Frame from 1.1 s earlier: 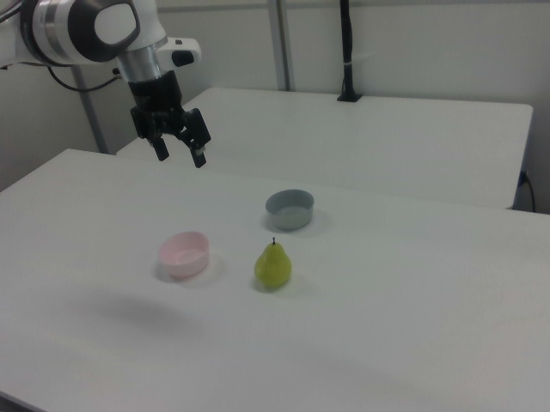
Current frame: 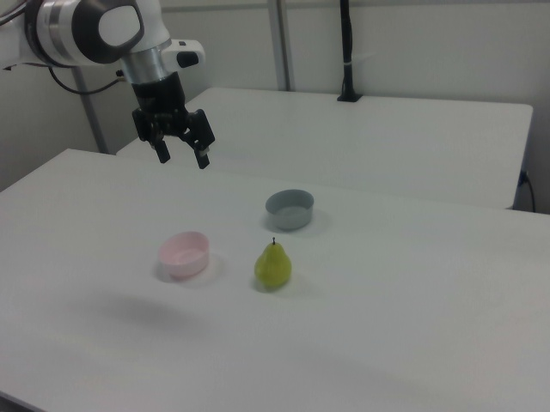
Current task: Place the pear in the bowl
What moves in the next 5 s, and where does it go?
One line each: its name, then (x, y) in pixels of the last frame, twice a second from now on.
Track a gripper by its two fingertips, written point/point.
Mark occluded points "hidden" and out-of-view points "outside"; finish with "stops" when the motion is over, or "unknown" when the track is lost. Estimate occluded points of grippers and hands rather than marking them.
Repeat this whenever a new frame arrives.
gripper: (204, 166)/(168, 161) (203, 167)/(168, 162) (207, 168)/(171, 163) (255, 177)/(217, 173) (280, 214)/(242, 209) (284, 233)/(246, 229) (287, 248)/(249, 245) (283, 254)/(248, 251) (277, 257)/(255, 255) stops

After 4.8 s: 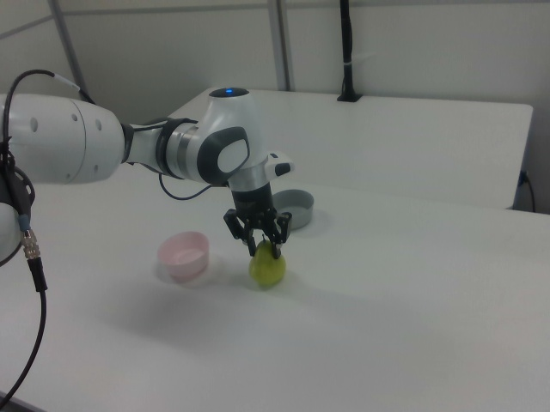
green pear: (267, 264) (268, 260) (245, 245) (221, 230) (197, 215) (181, 227) (176, 234) (180, 240) (184, 247) stops
gripper: (277, 256)/(256, 255) (277, 251)/(257, 250) (277, 245)/(257, 244) (256, 223)/(236, 223) (205, 207)/(185, 206) (181, 218)/(162, 218) (183, 225)/(164, 225) (187, 230)/(168, 230) (190, 234)/(170, 234) (196, 225)/(160, 225) (196, 189)/(161, 187)

